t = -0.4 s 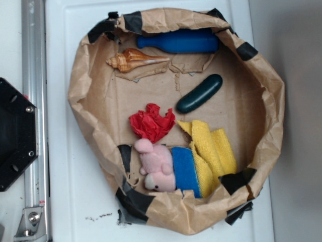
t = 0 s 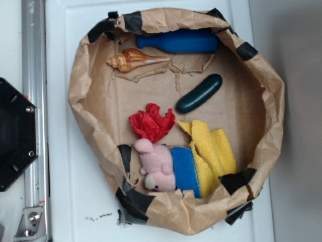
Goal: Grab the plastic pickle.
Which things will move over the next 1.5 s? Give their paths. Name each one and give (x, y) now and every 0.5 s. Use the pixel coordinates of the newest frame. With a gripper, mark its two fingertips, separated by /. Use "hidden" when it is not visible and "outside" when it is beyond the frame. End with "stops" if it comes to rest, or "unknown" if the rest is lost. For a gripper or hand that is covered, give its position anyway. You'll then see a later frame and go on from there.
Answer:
black robot gripper: outside (64, 71)/(84, 120) (113, 80)/(146, 100) (161, 89)/(209, 81)

